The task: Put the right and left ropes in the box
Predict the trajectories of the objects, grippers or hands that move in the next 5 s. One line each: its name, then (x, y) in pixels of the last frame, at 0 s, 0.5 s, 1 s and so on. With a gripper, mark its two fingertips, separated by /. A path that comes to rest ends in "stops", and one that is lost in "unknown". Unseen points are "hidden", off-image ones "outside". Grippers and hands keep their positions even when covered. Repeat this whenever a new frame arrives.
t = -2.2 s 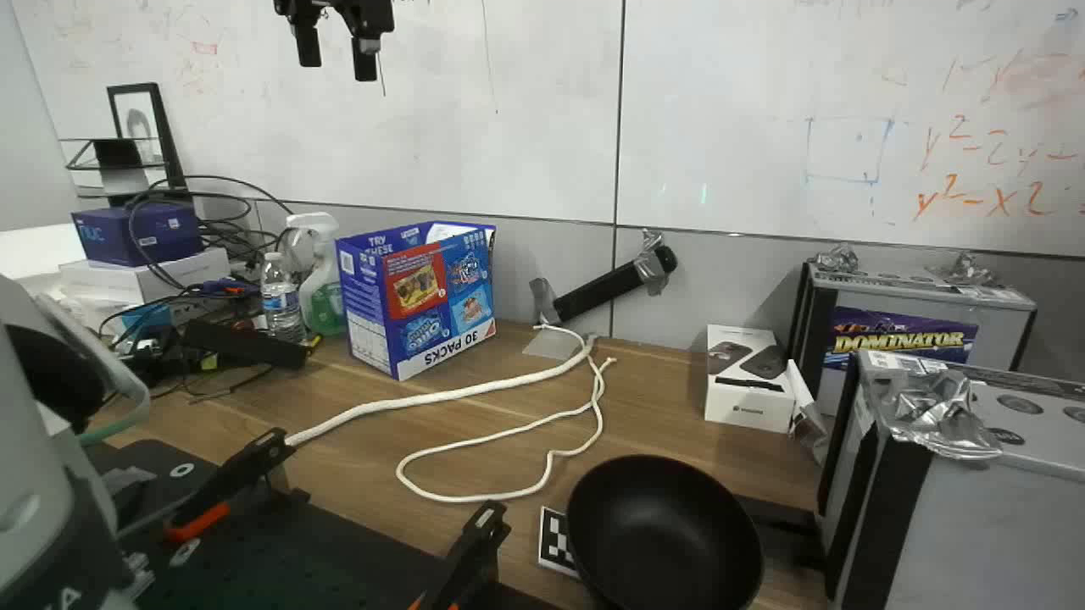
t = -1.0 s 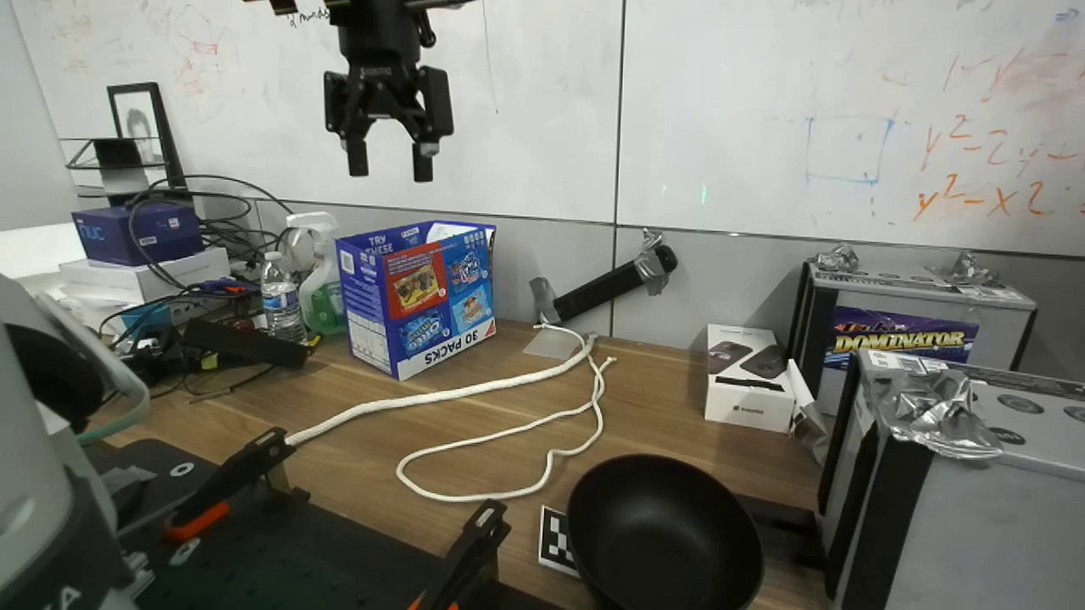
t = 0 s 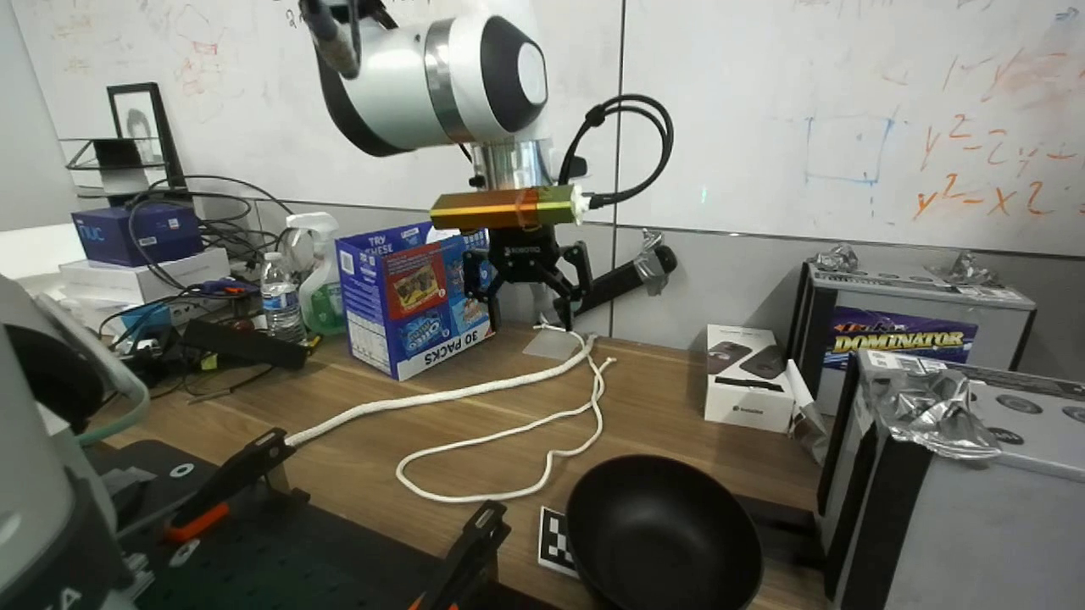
gripper: (565, 327)/(498, 328) (596, 356)/(534, 358) (607, 379)/(550, 379) (610, 389)/(555, 389) (613, 398)/(558, 397) (618, 398)/(564, 396) (618, 400)/(564, 398) (619, 402)/(565, 399) (614, 401)/(565, 399) (602, 397)/(582, 397) (594, 396)/(591, 396)

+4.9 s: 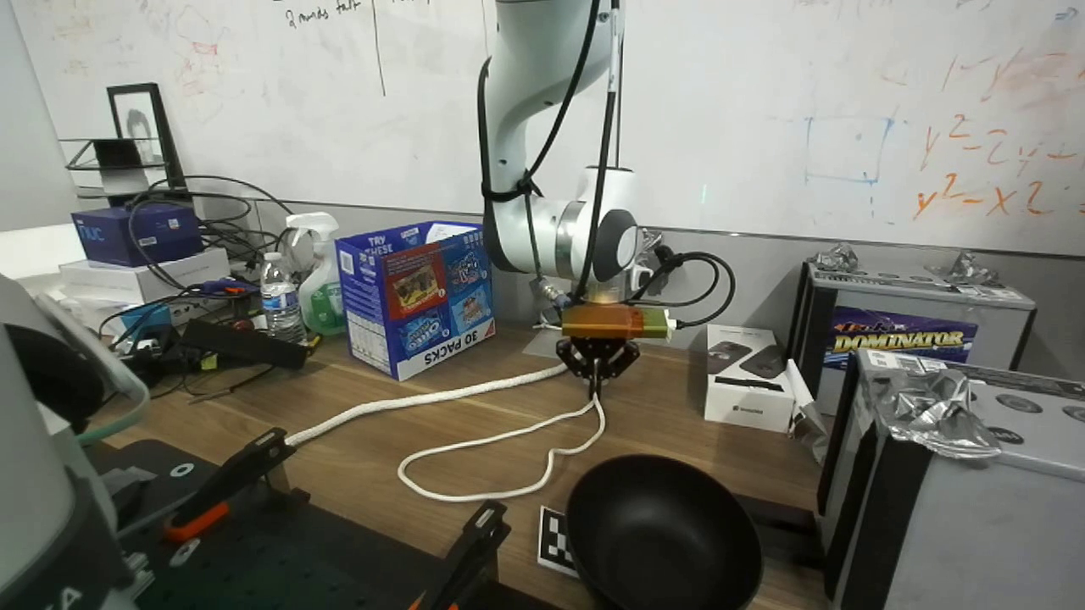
thin white rope: (519, 437) (514, 434) (514, 372) (521, 258) (463, 171) (452, 147) (446, 168) (427, 145) (421, 151) (416, 159) (409, 163)
gripper: (595, 396)/(593, 396) (586, 377)/(583, 377) (551, 285)/(548, 285) (517, 165)/(514, 166) (474, 35)/(470, 36) (452, 44)/(449, 45) (442, 67)/(439, 68) (421, 39)/(418, 40) (411, 34)/(409, 35) (418, 63)/(415, 64) (411, 73)/(408, 74)

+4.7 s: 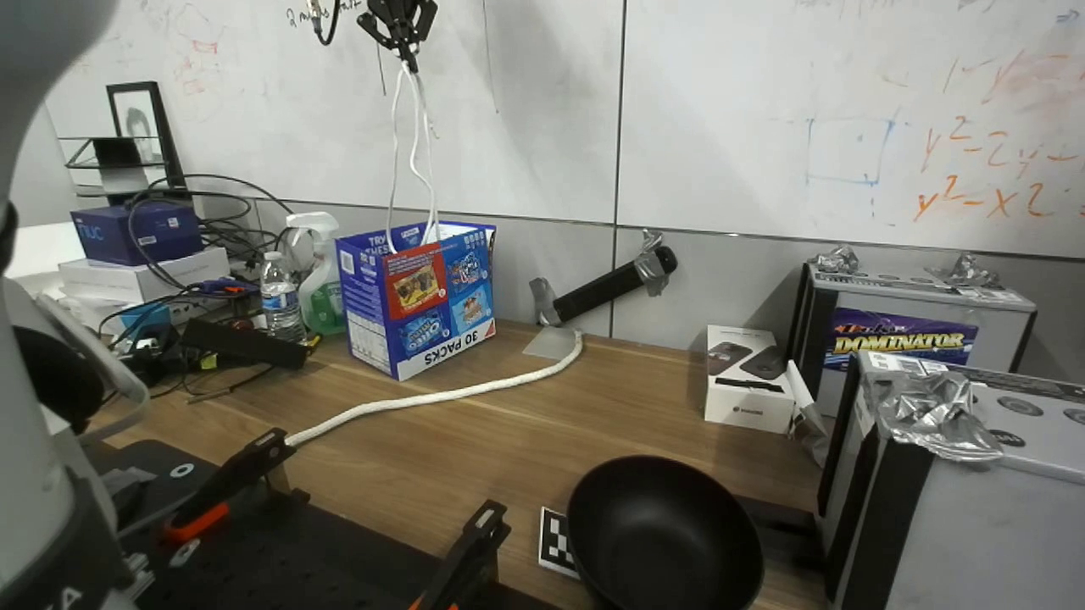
gripper: (416, 71)/(413, 72) (407, 71)/(404, 71) (409, 71)/(403, 72) (422, 67)/(388, 70) (430, 60)/(381, 66) (441, 80)/(393, 87) (462, 131)/(417, 138) (475, 163)/(432, 168) (487, 203)/(443, 208) (491, 269)/(444, 270) (516, 357)/(464, 346)

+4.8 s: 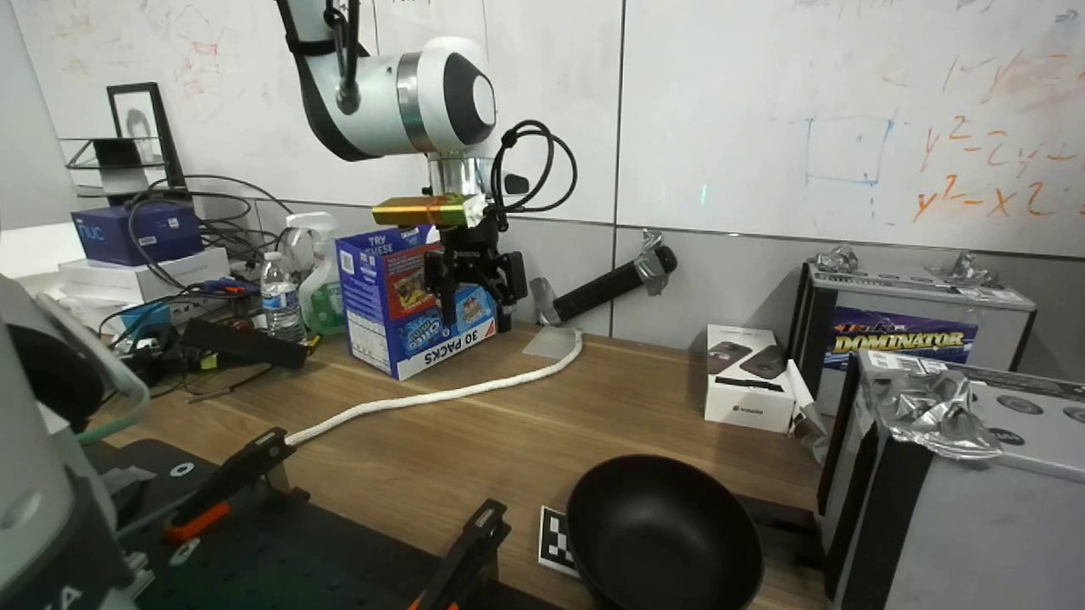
gripper: (503, 330)/(452, 325) (523, 358)/(473, 342) (506, 350)/(461, 333) (504, 377)/(463, 358) (509, 381)/(472, 361) (500, 385)/(468, 366) (500, 393)/(469, 374) (500, 397)/(470, 378) stops

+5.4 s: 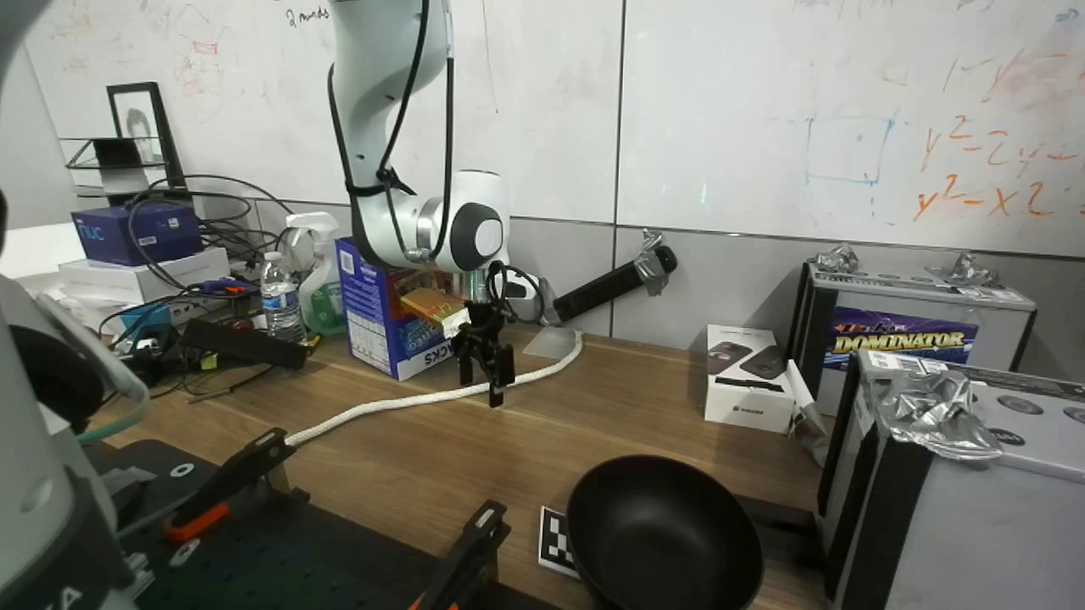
thick white rope: (446, 395) (446, 395) (444, 398) (435, 383) (467, 334) (498, 224) (480, 139) (468, 123) (452, 113) (437, 119) (420, 134)
gripper: (495, 404)/(467, 385) (489, 401)/(473, 390) (482, 394)/(479, 392) (499, 365)/(496, 363) (517, 267)/(512, 267) (512, 121)/(507, 123) (489, 27)/(485, 30) (475, 32)/(471, 34) (461, 21)/(457, 22) (446, 39)/(442, 39) (433, 57)/(428, 57)

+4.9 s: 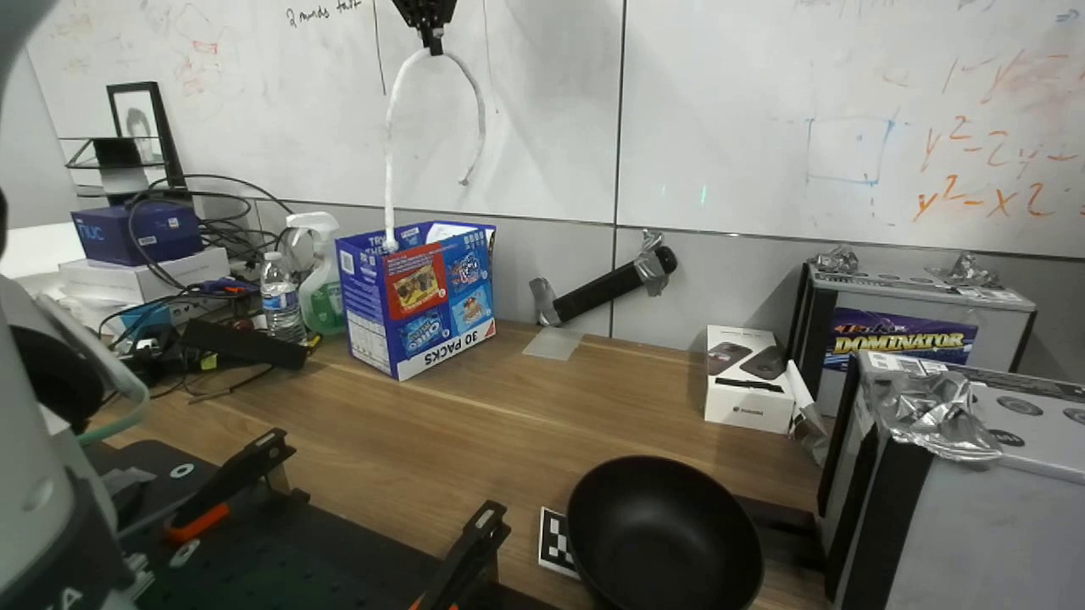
thick white rope: (429, 134) (396, 134) (387, 137) (401, 151) (408, 163) (402, 173) (398, 181) hidden hidden hidden hidden
gripper: (439, 55)/(434, 56) (408, 58)/(403, 58) (399, 61)/(394, 61) (419, 74)/(414, 75) (420, 94)/(415, 94) (413, 110)/(408, 110) (410, 123)/(405, 122) (420, 125)/(398, 122) (430, 118)/(386, 113) (430, 125)/(378, 126) (406, 103)/(345, 113)

